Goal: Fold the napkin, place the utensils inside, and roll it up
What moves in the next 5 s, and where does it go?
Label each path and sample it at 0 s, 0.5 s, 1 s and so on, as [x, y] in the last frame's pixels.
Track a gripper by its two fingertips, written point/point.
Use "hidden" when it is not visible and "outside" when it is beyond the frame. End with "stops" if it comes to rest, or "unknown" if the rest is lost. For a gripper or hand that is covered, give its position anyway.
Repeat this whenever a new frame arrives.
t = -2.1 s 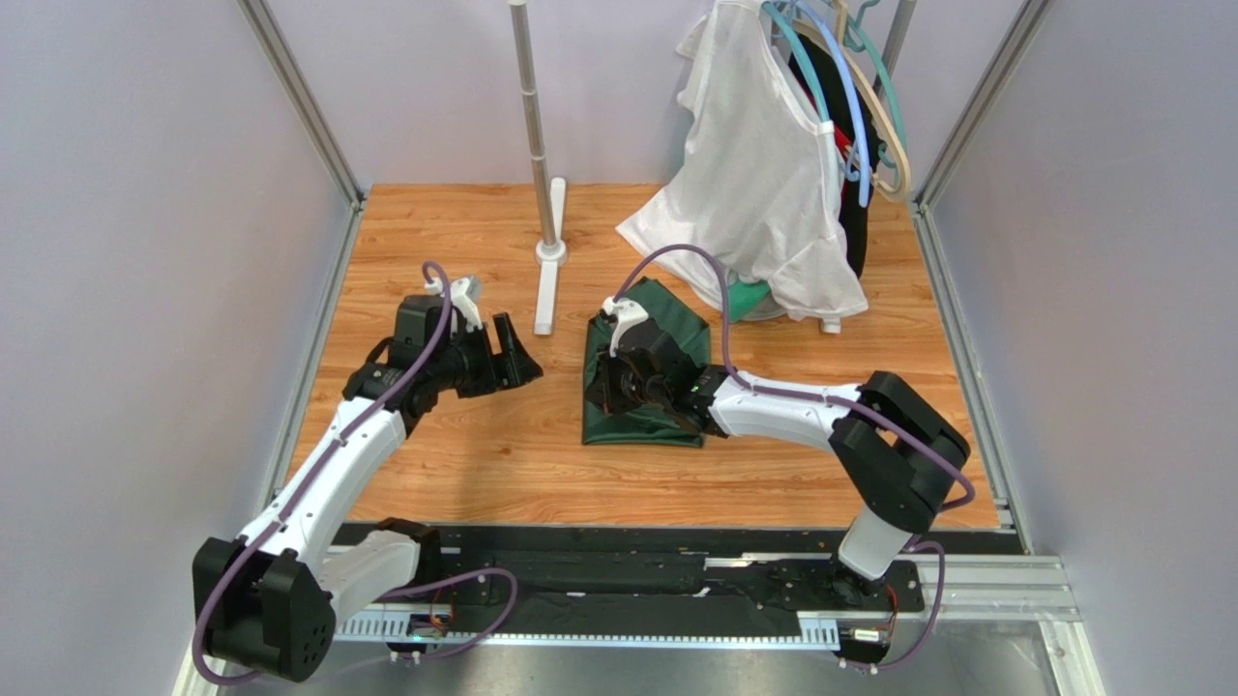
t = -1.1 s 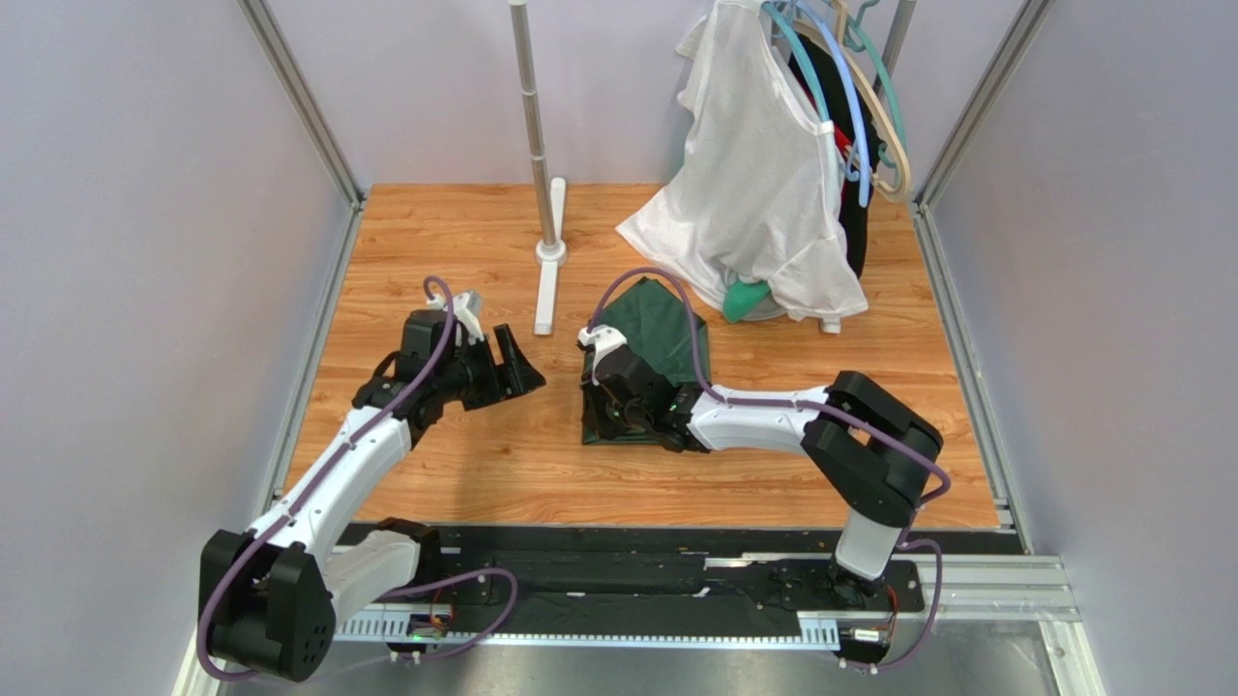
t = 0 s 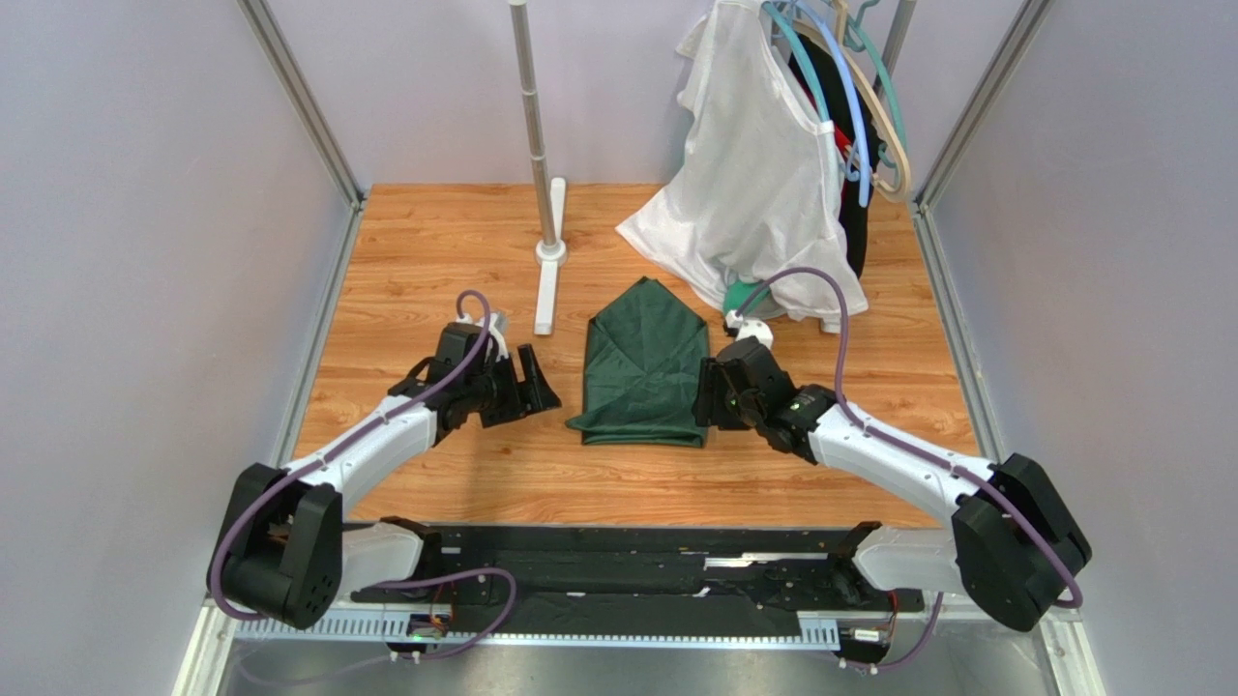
robot's left gripper: [524, 413]/[558, 402] [530, 412]/[563, 402] [530, 412]/[564, 402] [538, 419]/[571, 409] [550, 423]/[579, 414] [559, 427]/[588, 418] [572, 432]/[596, 423] [571, 428]/[588, 421] [572, 429]/[586, 423] [577, 430]/[591, 425] [572, 427]/[598, 418]

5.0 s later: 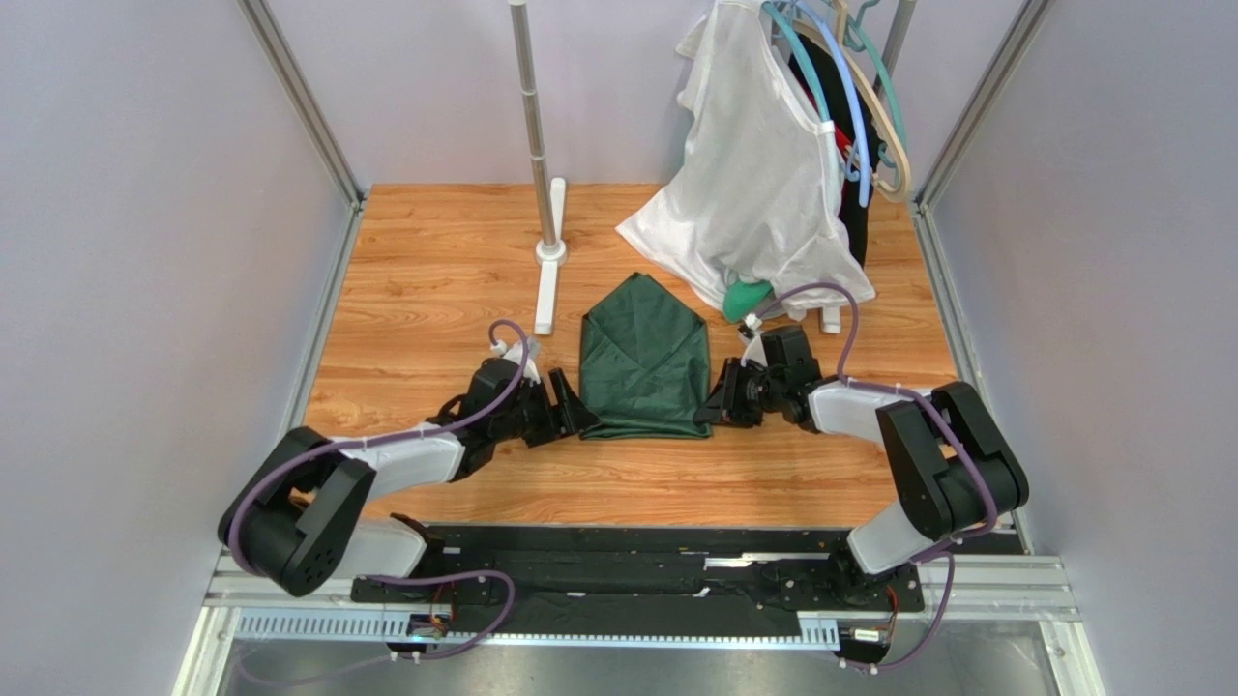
robot's left gripper: [569, 427]/[597, 418] [559, 398]/[593, 405] [606, 391]/[632, 416] [649, 399]/[667, 434] [662, 411]/[677, 449] [660, 404]/[678, 442] [664, 401]/[680, 440] [662, 412]/[676, 449] [665, 417]/[675, 444] [669, 417]/[674, 429] [676, 430]/[676, 430]

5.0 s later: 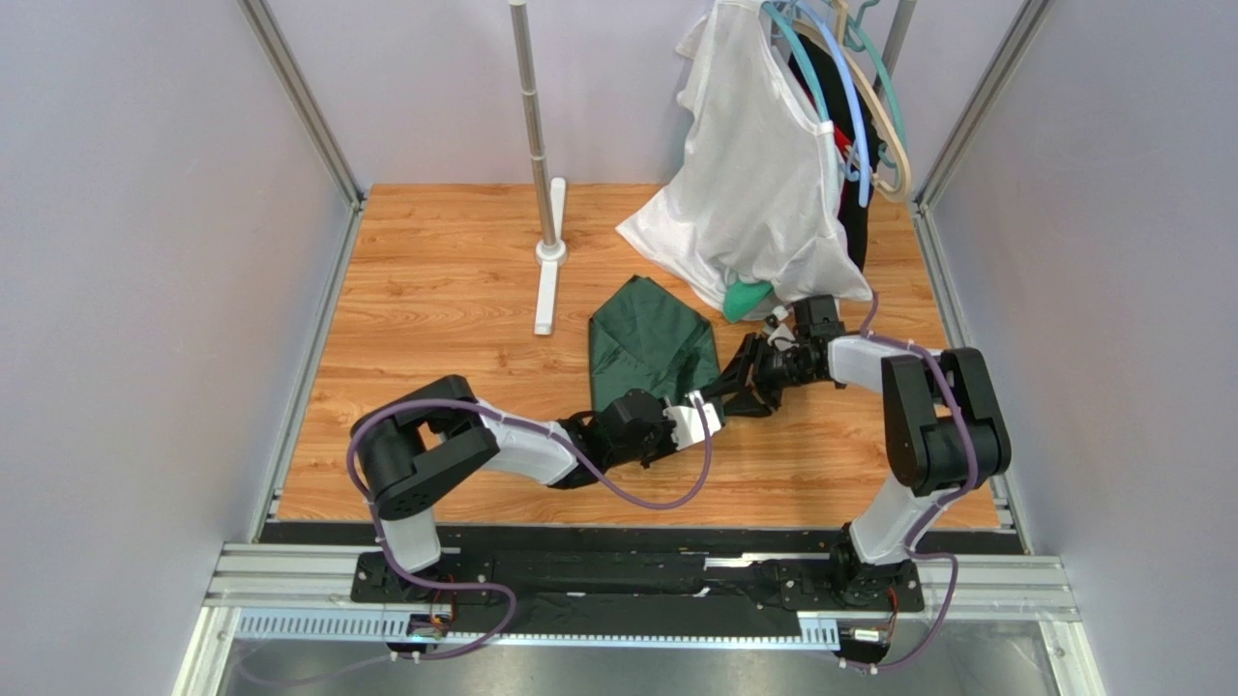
dark green napkin: [654, 363] [654, 363] [647, 374] [643, 379] [640, 381] [639, 383] [638, 383] [638, 383] [652, 379] stops
robot's left gripper: [677, 430]/[677, 430] [674, 430]/[674, 430] [659, 438]/[659, 438] [655, 447]/[655, 447] [650, 449]/[650, 449] [647, 451]/[647, 451] [646, 454]/[646, 454] [647, 452]/[647, 452] [632, 429]/[647, 444] [612, 407]/[630, 424] [617, 405]/[634, 427]
robot's right gripper: [705, 393]/[718, 408] [730, 402]/[747, 417] [705, 398]/[727, 387] [662, 460]/[681, 434] [657, 463]/[673, 435] [657, 470]/[669, 445] [658, 462]/[667, 444] [660, 453]/[660, 453] [659, 460]/[659, 460] stops

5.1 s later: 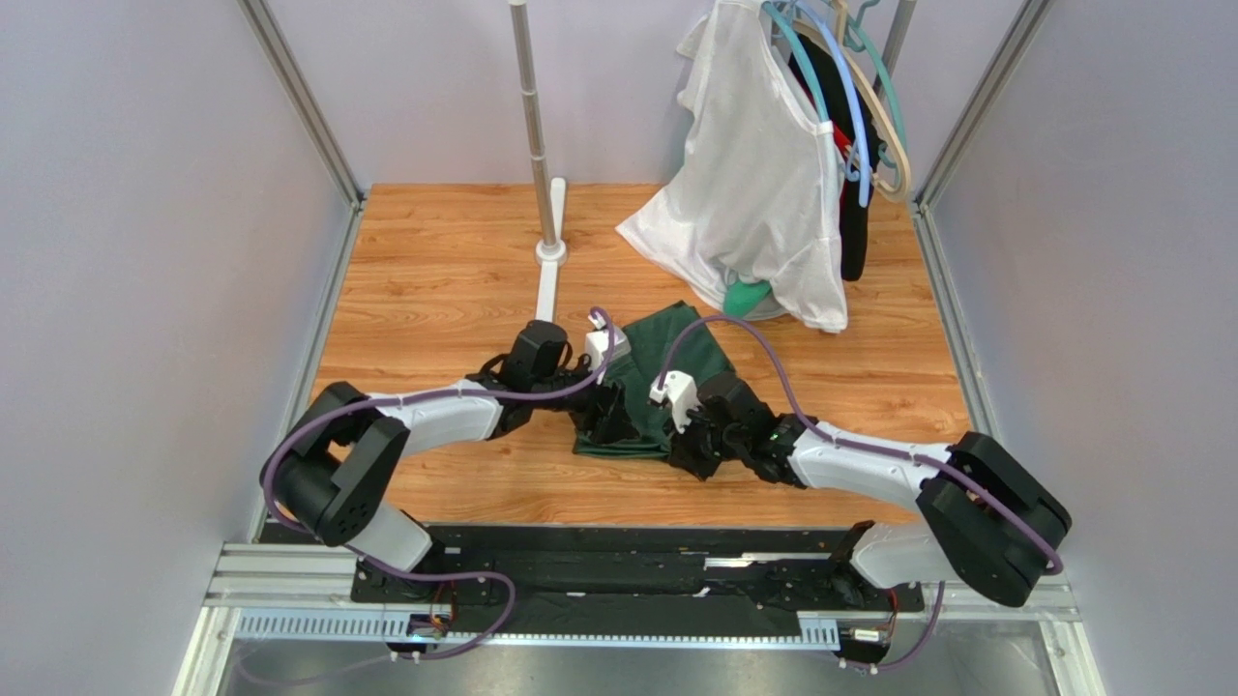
robot's left gripper: [623, 411]/[639, 434] [629, 424]/[644, 448] [632, 431]/[647, 455] [632, 434]/[638, 443] [642, 433]/[642, 433] [638, 435]/[638, 435] [639, 442]/[639, 442] [638, 446]/[638, 446] [638, 448]/[638, 448] [634, 446]/[640, 448] [604, 426]/[627, 439]
robot's right gripper: [670, 461]/[670, 461] [674, 451]/[674, 451] [676, 444]/[676, 444] [676, 442]/[676, 442] [677, 442]/[677, 442] [678, 440]/[678, 440] [677, 414]/[691, 406] [662, 430]/[677, 415] [661, 449]/[673, 436] [665, 442]/[665, 442] [661, 439]/[661, 439]

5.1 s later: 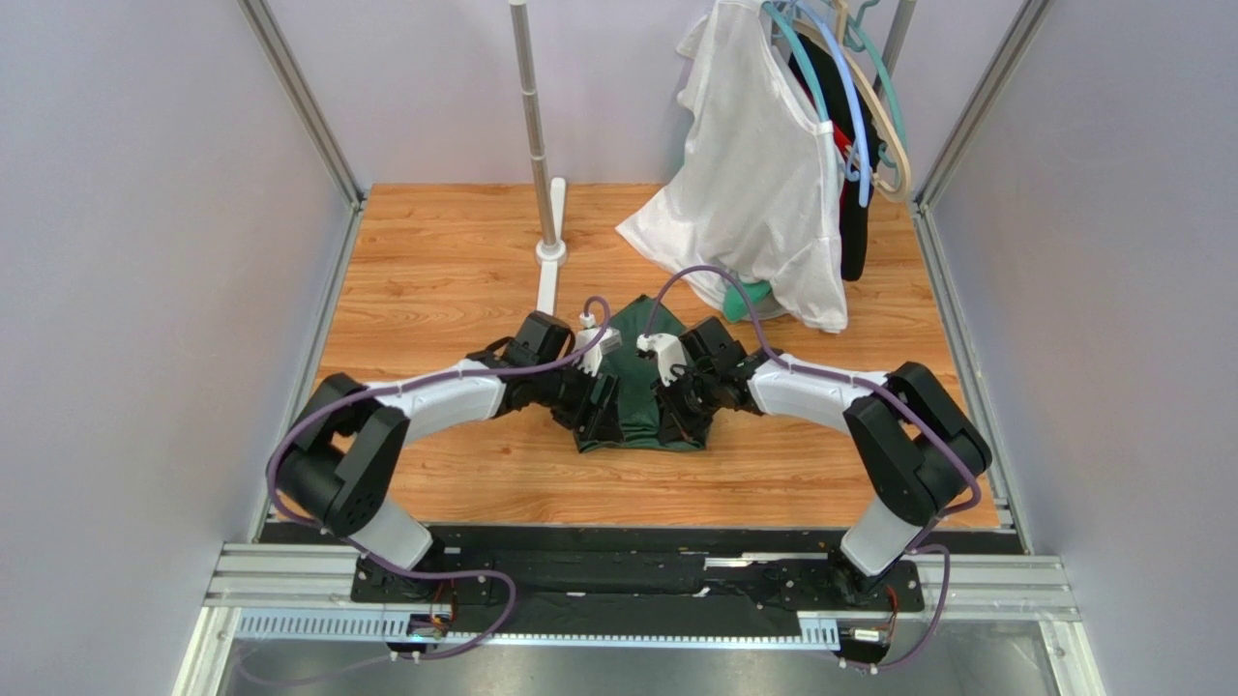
robot's left gripper: [599, 424]/[623, 439] [580, 424]/[605, 443] [581, 422]/[607, 442] [576, 431]/[600, 449] [577, 435]/[587, 442] [584, 433]/[584, 433] [581, 423]/[581, 423] [558, 415]/[579, 421] [552, 423]/[582, 430] [557, 415]/[582, 419] [558, 372]/[585, 383]

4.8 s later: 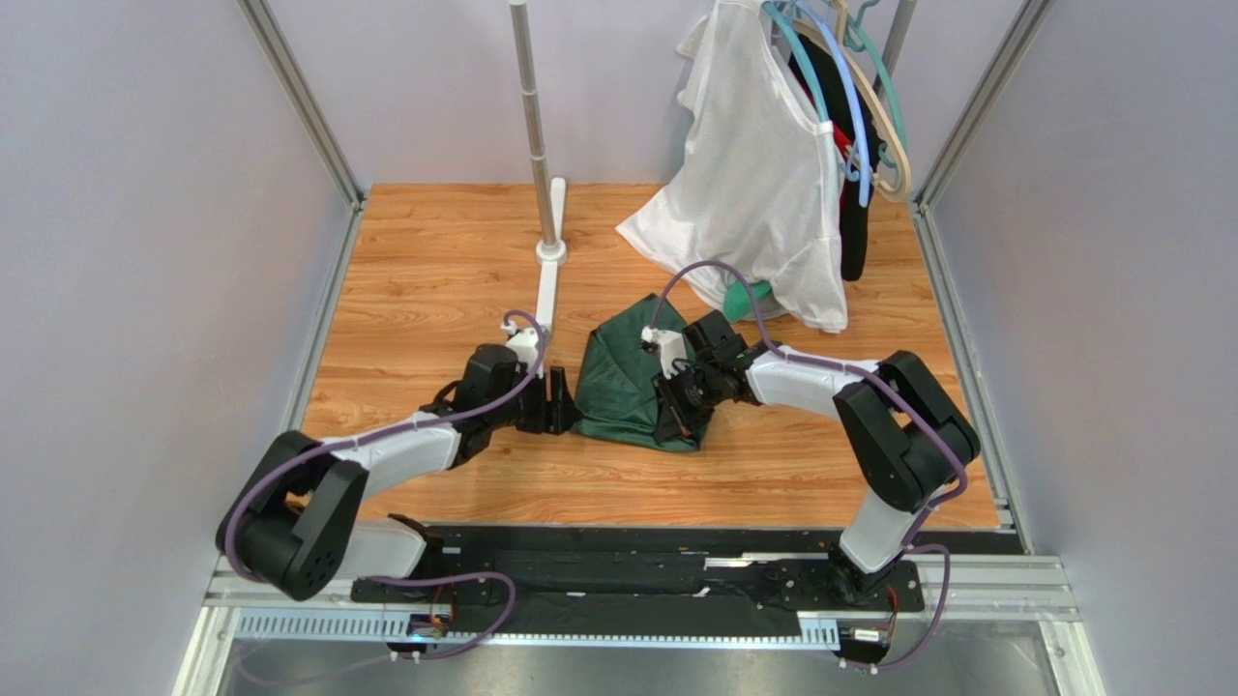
robot's left gripper: [553, 408]/[580, 412] [604, 401]/[623, 420] [629, 417]/[644, 436] [632, 430]/[643, 445] [643, 432]/[644, 434] [651, 431]/[651, 431] [644, 429]/[644, 429] [639, 429]/[639, 429] stops
robot's right gripper: [657, 438]/[657, 438] [657, 443]/[657, 443] [654, 450]/[654, 450] [653, 450]/[653, 450] [654, 448]/[659, 447] [693, 406]/[706, 402] [656, 459]/[668, 449] [655, 453]/[668, 444] [659, 438]/[671, 430] [663, 438]/[678, 427] [645, 463]/[656, 442]

